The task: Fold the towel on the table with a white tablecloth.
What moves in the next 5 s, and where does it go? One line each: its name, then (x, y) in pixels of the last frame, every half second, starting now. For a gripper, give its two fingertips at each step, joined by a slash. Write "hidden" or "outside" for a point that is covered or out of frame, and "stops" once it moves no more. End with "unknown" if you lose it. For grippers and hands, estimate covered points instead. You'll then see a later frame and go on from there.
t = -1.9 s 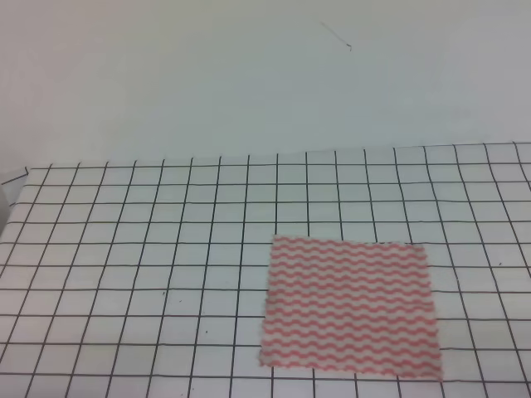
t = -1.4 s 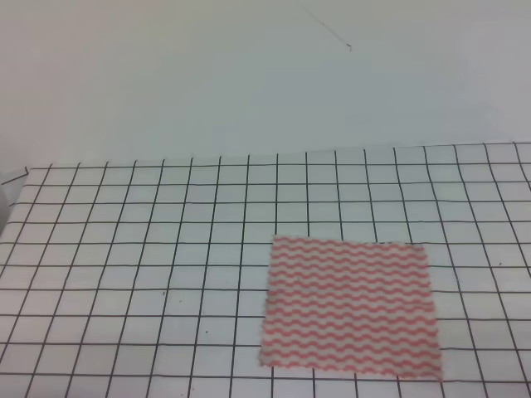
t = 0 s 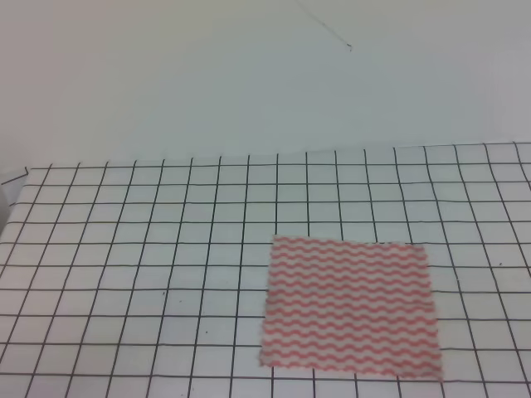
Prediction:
pink and white wavy towel: (350, 305) (350, 305) (350, 305) (350, 305) (350, 305) (350, 305) (350, 305) (350, 305) (350, 302) (348, 300) (346, 291)
left gripper: outside outside outside (37, 303)/(33, 293) (115, 276)/(114, 258) (128, 290)/(129, 272) (131, 301)/(133, 283) (132, 304)/(134, 286) (133, 306)/(134, 288) (130, 301)/(130, 282) (118, 283)/(118, 264)
right gripper: outside outside outside (491, 332)/(496, 322) (450, 369)/(456, 357) (434, 381)/(439, 361) (428, 380)/(433, 359) (426, 380)/(430, 362) (424, 369)/(427, 362) (422, 347)/(424, 340) (412, 305)/(414, 300)

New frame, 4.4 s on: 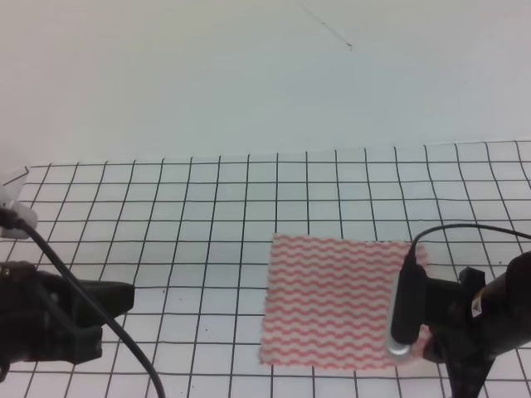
pink and white wavy towel: (348, 302) (346, 294) (345, 281) (348, 272) (348, 270) stops
left gripper: (133, 305)/(134, 287) (118, 283)/(118, 264) (119, 284)/(119, 265) (114, 283)/(115, 264) (116, 286)/(116, 267) (120, 293)/(121, 275) (118, 292)/(119, 274) (116, 291)/(116, 273) (119, 295)/(119, 276) stops
right gripper: (424, 355)/(426, 348) (412, 313)/(414, 308) (410, 274)/(412, 269) (416, 262)/(417, 257) (414, 262)/(415, 255) (406, 253)/(411, 243) (363, 248)/(378, 245) (320, 242)/(345, 246) (318, 258)/(342, 262) (320, 263)/(343, 268) (328, 248)/(348, 259)

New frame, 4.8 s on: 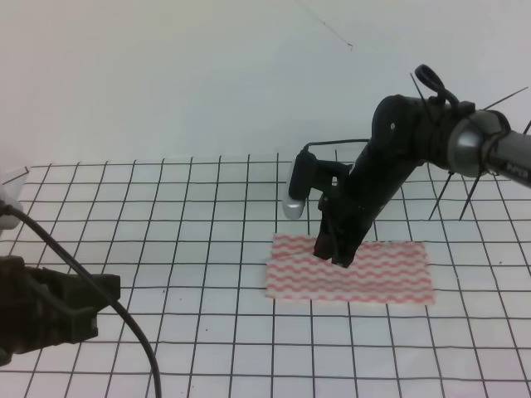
right gripper: (320, 255)/(342, 265) (339, 236)/(358, 250) (313, 245)/(342, 250) (302, 266)/(328, 271) (296, 274)/(322, 280) (293, 275)/(323, 281) (293, 282)/(327, 284) (290, 273)/(322, 276) (289, 264)/(315, 270) (296, 263)/(316, 273) (307, 251)/(325, 266)

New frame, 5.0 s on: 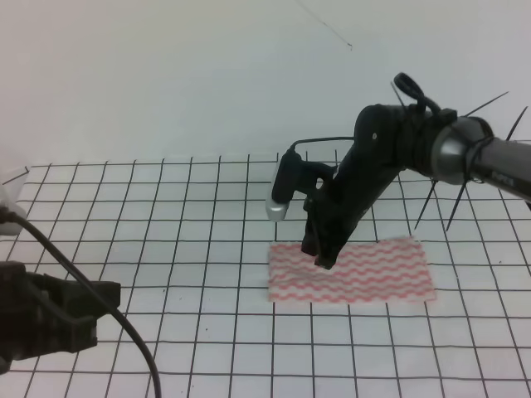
pink and white wavy towel: (352, 272) (351, 268) (351, 266) (351, 267) (352, 266) (353, 264) stops
right gripper: (307, 251)/(325, 266) (316, 251)/(329, 267) (322, 245)/(333, 262) (315, 255)/(331, 267) (315, 255)/(331, 270) (314, 249)/(330, 265) (313, 243)/(330, 257) (311, 237)/(329, 250) (301, 238)/(319, 252) (299, 237)/(316, 254) (304, 250)/(323, 267)

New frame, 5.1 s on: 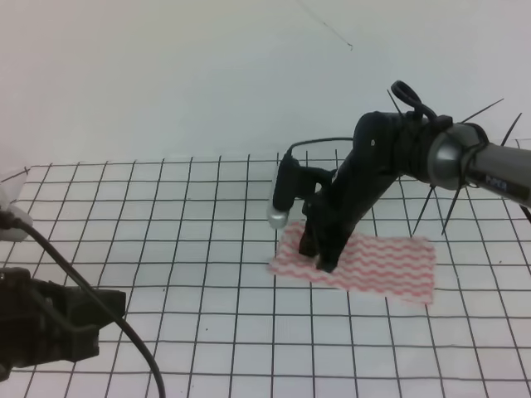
right gripper: (305, 253)/(325, 269) (305, 273)/(334, 281) (315, 268)/(339, 275) (315, 264)/(336, 271) (306, 261)/(331, 273) (310, 255)/(332, 264) (306, 264)/(329, 269) (303, 257)/(327, 269) (307, 243)/(332, 255) (313, 229)/(338, 238) (319, 215)/(345, 221)

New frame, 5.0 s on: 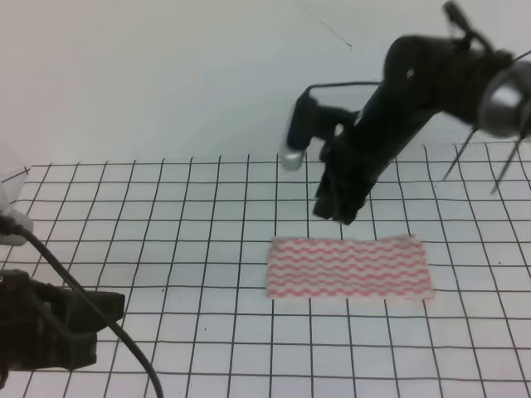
pink and white wavy towel: (349, 268) (349, 268) (349, 268) (349, 268) (349, 268) (348, 267) (346, 267) (343, 266) (327, 267) (308, 267) (304, 265)
left gripper: (124, 315)/(124, 296) (127, 313)/(125, 291) (132, 299)/(129, 278) (141, 300)/(140, 279) (147, 304)/(146, 283) (148, 306)/(148, 285) (151, 309)/(150, 288) (152, 312)/(151, 290) (153, 314)/(152, 293) (154, 316)/(153, 294) (152, 321)/(152, 299)
right gripper: (319, 215)/(345, 221) (414, 167)/(433, 187) (439, 220)/(445, 214) (423, 286)/(420, 253) (421, 292)/(420, 255) (410, 281)/(414, 245) (405, 276)/(409, 242) (401, 273)/(402, 243) (351, 268)/(355, 240) (290, 263)/(298, 235) (270, 291)/(278, 262)

